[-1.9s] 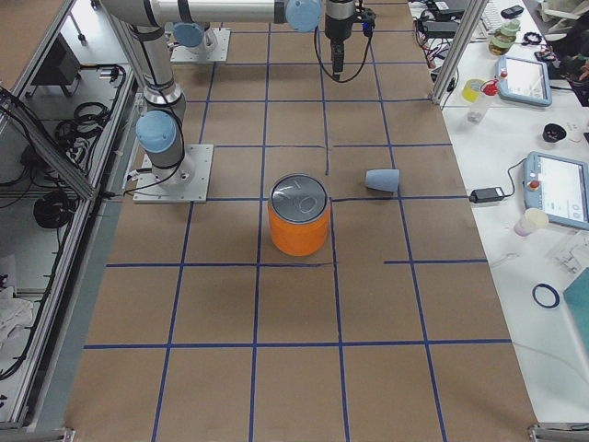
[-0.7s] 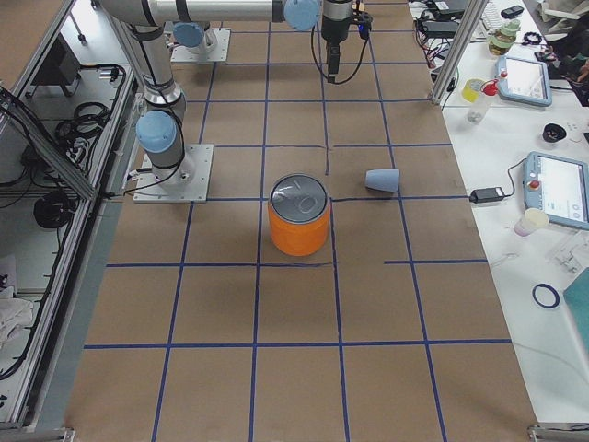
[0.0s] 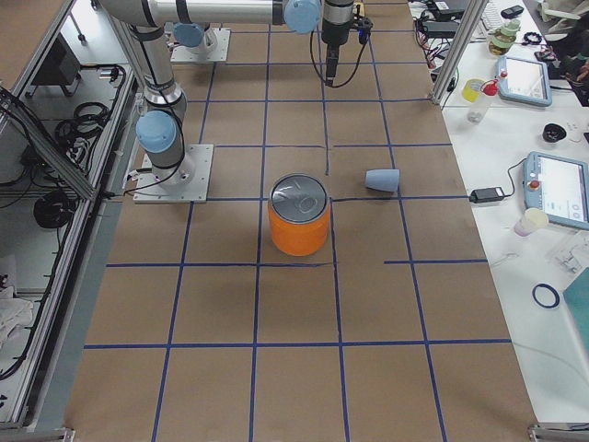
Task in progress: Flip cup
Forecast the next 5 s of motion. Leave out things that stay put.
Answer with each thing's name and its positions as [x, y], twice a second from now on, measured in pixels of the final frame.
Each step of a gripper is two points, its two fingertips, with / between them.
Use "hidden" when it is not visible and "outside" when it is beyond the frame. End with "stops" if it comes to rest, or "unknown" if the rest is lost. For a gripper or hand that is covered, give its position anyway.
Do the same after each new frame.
light blue cup: [382, 180] [382, 180] [382, 180] [382, 180] [382, 180] [382, 180] [382, 174] [383, 153] [384, 131] [371, 108] [356, 87]
robot's right gripper: [331, 69]/[329, 86] [337, 70]/[334, 87] [360, 106]/[355, 124] [375, 141]/[372, 159] [382, 162]/[379, 180] [382, 170]/[378, 187] [386, 173]/[382, 190] [388, 171]/[386, 186] [387, 136]/[394, 150] [364, 99]/[380, 104] [346, 84]/[363, 83]

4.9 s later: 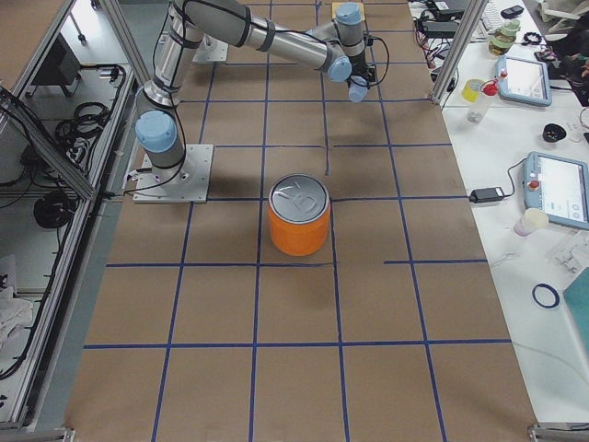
light blue cup: [358, 88] [348, 84] [341, 82] [337, 83] [335, 82] [334, 81] stops
robot's left gripper: outside outside outside outside outside outside outside [324, 9]/[325, 12] [330, 40]/[332, 38] [328, 56]/[332, 51] [328, 63]/[333, 57]
robot's right gripper: [348, 85]/[365, 85] [340, 80]/[357, 76] [331, 82]/[347, 78] [329, 82]/[346, 78] [328, 81]/[348, 76] [337, 77]/[358, 75] [351, 83]/[366, 95] [346, 91]/[349, 109] [340, 81]/[340, 99] stops

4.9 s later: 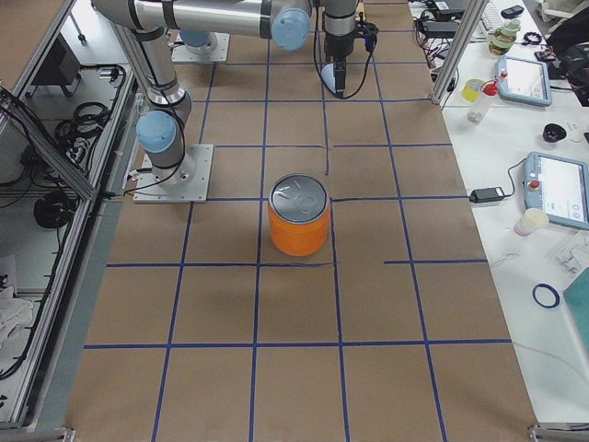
light blue cup: [332, 78] [332, 78] [332, 78] [332, 78] [338, 71] [343, 64] [349, 47] [348, 36] stops
robot's left gripper: [329, 61]/[333, 55] [327, 67]/[334, 61] [329, 70]/[338, 62] [334, 72]/[340, 67] [339, 69]/[339, 69] [347, 59]/[347, 58] [351, 45]/[352, 45] [347, 29]/[347, 29] [347, 32]/[347, 33] [347, 31]/[347, 37] [346, 19]/[347, 30]
robot's right gripper: [339, 79]/[340, 97] [338, 78]/[339, 96] [338, 79]/[338, 97] [338, 80]/[338, 99] [336, 80]/[337, 98] [329, 71]/[330, 89] [325, 70]/[326, 88] stops

